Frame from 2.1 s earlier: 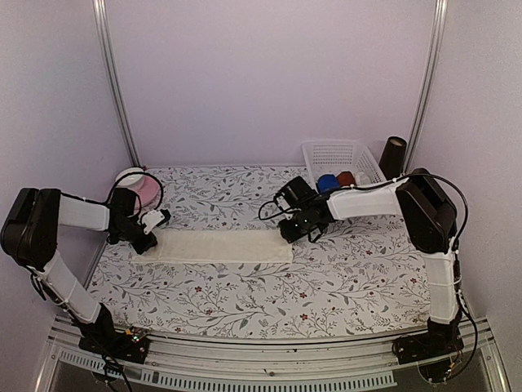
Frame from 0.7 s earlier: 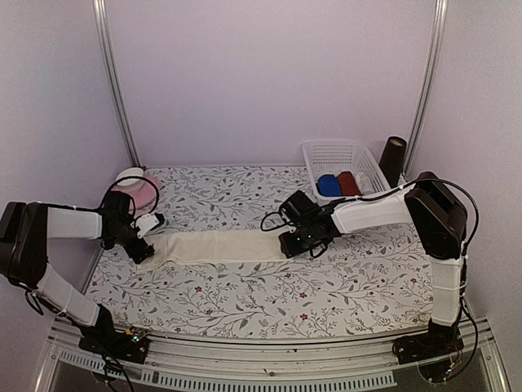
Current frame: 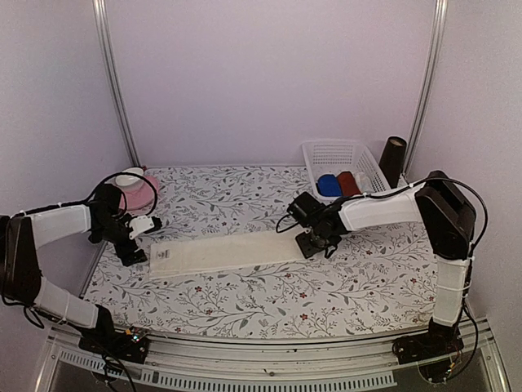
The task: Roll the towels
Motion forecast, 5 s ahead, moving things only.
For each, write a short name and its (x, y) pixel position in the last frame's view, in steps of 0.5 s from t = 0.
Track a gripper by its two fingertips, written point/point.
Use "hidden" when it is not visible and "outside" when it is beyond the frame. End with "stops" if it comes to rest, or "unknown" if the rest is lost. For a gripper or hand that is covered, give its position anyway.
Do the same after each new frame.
cream towel: (229, 253) (241, 253) (251, 253) (251, 253) (262, 253) (260, 251) (254, 251) (246, 255) (243, 257) stops
robot's left gripper: (136, 234)/(146, 260) (143, 229)/(155, 254) (145, 221)/(159, 245) (145, 221)/(160, 245) (145, 221)/(160, 246) (145, 223)/(161, 247) (146, 225)/(161, 249) (146, 225)/(162, 249) (147, 225)/(162, 249) (147, 225)/(162, 249) (151, 224)/(165, 249)
robot's right gripper: (306, 248)/(324, 239) (330, 247)/(349, 240) (320, 248)/(335, 245) (323, 248)/(329, 247) (335, 246)/(336, 246) (320, 224)/(320, 224) (256, 220)/(257, 220) (236, 239)/(237, 239) (229, 247)/(230, 247) (223, 252)/(225, 251) (220, 258)/(227, 252)

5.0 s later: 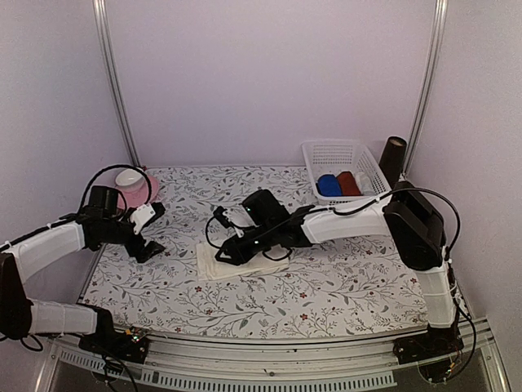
cream towel: (242, 257) (242, 257) (242, 257) (242, 257) (240, 256) (238, 255) (238, 255) (238, 255) (238, 254) (239, 249) (243, 234)
robot's left gripper: (150, 225)/(164, 249) (190, 216)/(200, 234) (222, 245)/(225, 259) (218, 265)/(218, 268) (209, 262)/(211, 268) (212, 236)/(214, 242) (211, 243)/(212, 245) (208, 242)/(211, 247) (199, 215)/(211, 238) (191, 231)/(204, 254) (206, 188)/(220, 211)
robot's right gripper: (217, 258)/(225, 253) (262, 239)/(267, 237) (268, 247)/(273, 245) (269, 249)/(274, 247) (269, 249)/(273, 247) (265, 239)/(270, 236) (262, 234)/(267, 232) (265, 237)/(270, 235) (274, 222)/(300, 210) (279, 222)/(307, 207) (288, 220)/(318, 205)

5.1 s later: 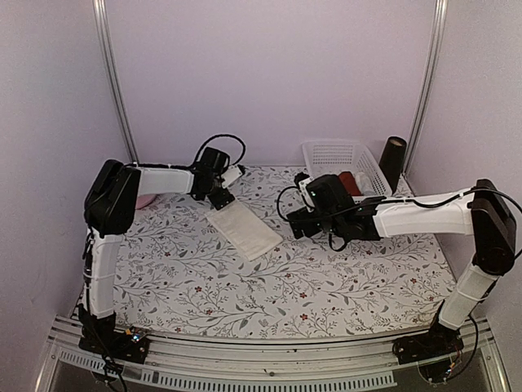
cream towel: (244, 229) (244, 229) (244, 229) (242, 228) (241, 227) (235, 226) (232, 235) (228, 242) (226, 245) stops
robot's left gripper: (211, 176)/(226, 199) (245, 202)/(254, 232) (257, 247)/(260, 271) (252, 250)/(255, 267) (248, 250)/(250, 260) (243, 257)/(243, 257) (220, 258)/(220, 258) (214, 269)/(214, 270) (208, 274)/(208, 274) (206, 272)/(206, 273) (202, 261)/(199, 283)
robot's right gripper: (289, 220)/(319, 205) (297, 217)/(328, 204) (301, 218)/(331, 205) (302, 219)/(332, 206) (301, 219)/(331, 204) (296, 232)/(321, 209) (277, 273)/(284, 238) (257, 281)/(257, 255) (242, 283)/(240, 264) (242, 279)/(242, 277) (237, 282)/(237, 281)

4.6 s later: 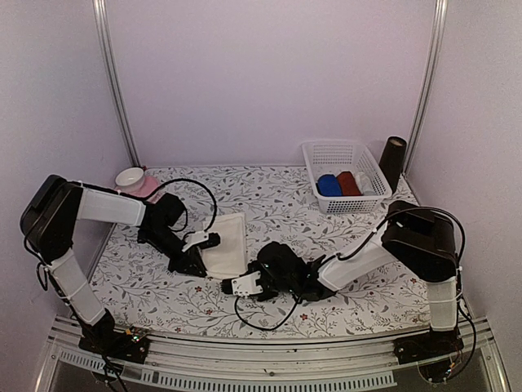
robot's left gripper: (205, 272)/(205, 275) (201, 260)/(198, 285) (201, 266)/(200, 282) (201, 268)/(201, 276) (202, 266)/(202, 267) (203, 264)/(203, 266) (200, 255)/(203, 266) (190, 242)/(193, 260) (199, 261)/(198, 281) (201, 261)/(200, 278) (202, 262)/(201, 278)
robot's right gripper: (241, 278)/(241, 277) (237, 282)/(237, 281) (234, 270)/(234, 269) (236, 272)/(236, 271) (238, 268)/(238, 267) (240, 266)/(240, 265) stops

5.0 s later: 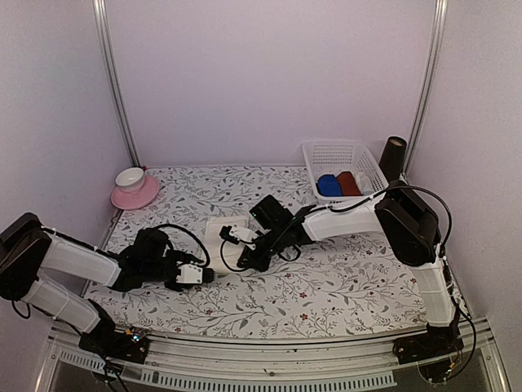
cream towel: (224, 246) (225, 246) (226, 246) (227, 246) (227, 247) (227, 249) (226, 251) (224, 258) (226, 261) (228, 259) (229, 256)
robot's left gripper: (202, 262)/(201, 278) (205, 261)/(204, 272) (206, 266)/(206, 268) (207, 270)/(207, 271) (206, 271)/(206, 272) (207, 272)/(206, 273) (206, 274)/(205, 276) (200, 277)/(198, 284) (198, 276)/(197, 278) (195, 264)/(194, 276) (197, 276)/(195, 289)
robot's right gripper: (240, 265)/(241, 263) (240, 265)/(241, 263) (239, 267)/(242, 261) (255, 273)/(261, 250) (237, 303)/(234, 276) (231, 283)/(232, 268) (236, 276)/(236, 274) (231, 285)/(231, 283) (228, 290)/(228, 288) (232, 288)/(233, 287) (238, 277)/(239, 277)

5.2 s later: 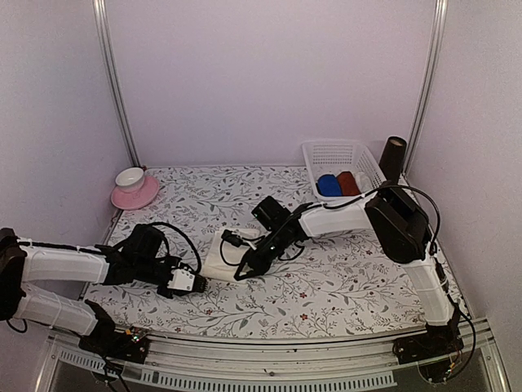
robot's left gripper: (201, 278)/(198, 290) (206, 274)/(203, 286) (206, 269)/(204, 282) (207, 271)/(205, 284) (208, 268)/(207, 278) (208, 271)/(208, 271) (208, 276)/(208, 276) (209, 276)/(209, 277) (209, 277)/(209, 278) (208, 277)/(208, 278) (205, 270)/(202, 284)
robot's right gripper: (238, 277)/(239, 277) (239, 277)/(239, 277) (239, 277)/(239, 277) (239, 277)/(239, 277) (239, 277)/(239, 277) (238, 277)/(240, 274) (258, 275)/(263, 261) (237, 302)/(236, 278) (238, 296)/(239, 273) (237, 281)/(238, 274) (235, 281)/(235, 278)

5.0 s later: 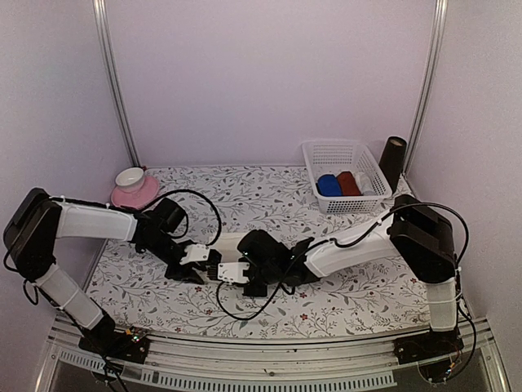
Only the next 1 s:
robot's left gripper: (206, 271)/(203, 283) (197, 261)/(194, 283) (200, 266)/(197, 285)

